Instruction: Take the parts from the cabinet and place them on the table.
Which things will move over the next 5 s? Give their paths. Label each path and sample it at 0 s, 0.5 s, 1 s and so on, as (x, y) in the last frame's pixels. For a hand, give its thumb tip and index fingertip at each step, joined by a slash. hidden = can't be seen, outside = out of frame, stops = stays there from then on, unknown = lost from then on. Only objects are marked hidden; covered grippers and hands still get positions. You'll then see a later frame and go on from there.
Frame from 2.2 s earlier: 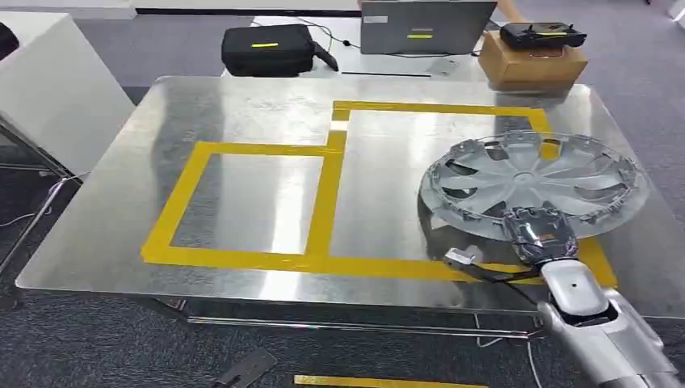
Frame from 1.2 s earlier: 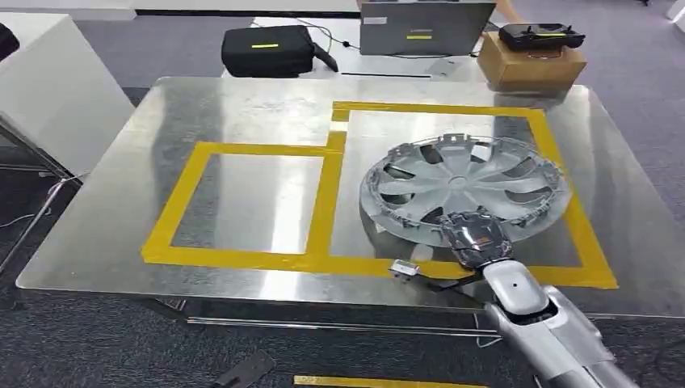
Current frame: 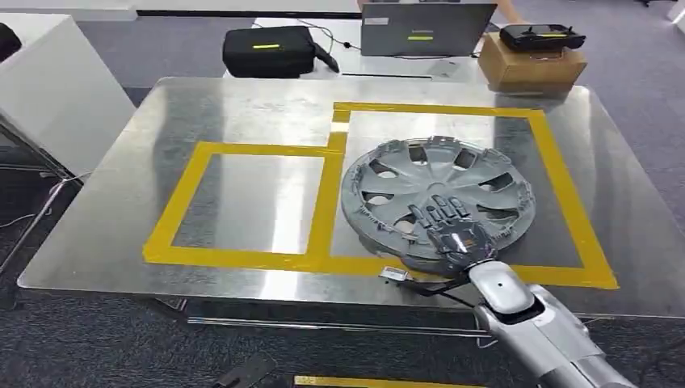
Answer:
right robot hand: (396, 253)/(411, 207) (392, 255)/(406, 205) (361, 254)/(371, 196) (369, 251)/(379, 192) (402, 247)/(417, 189) (547, 253)/(575, 191) outside outside outside outside outside

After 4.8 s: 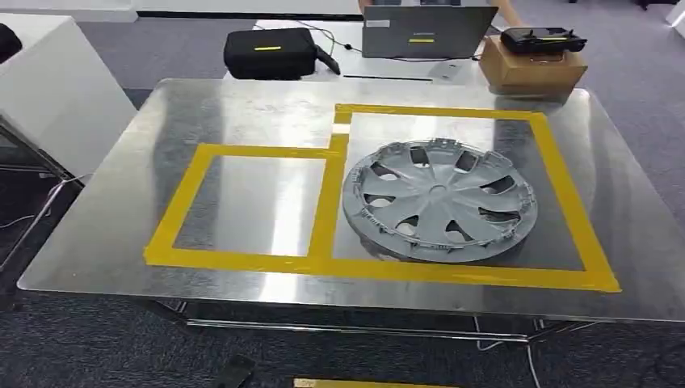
silver wheel hubcap: (440, 200) (440, 200) (442, 202) (440, 199) (435, 191) (442, 176) (449, 160) (455, 146) (451, 129) (451, 115) (442, 103)

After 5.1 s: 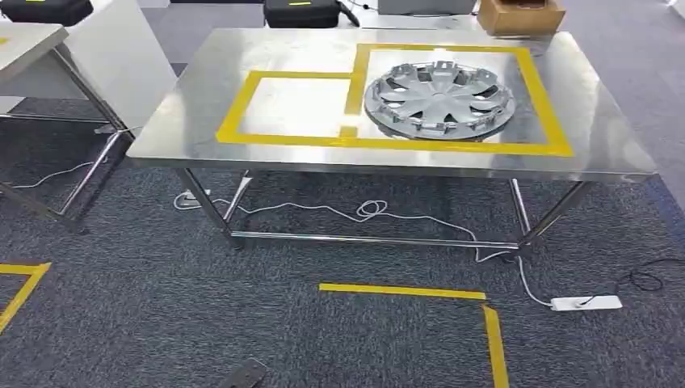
silver wheel hubcap: (440, 101) (440, 88) (436, 77) (437, 70) (440, 64) (442, 57) (444, 54) (444, 54) (449, 54) (478, 54) (526, 57)

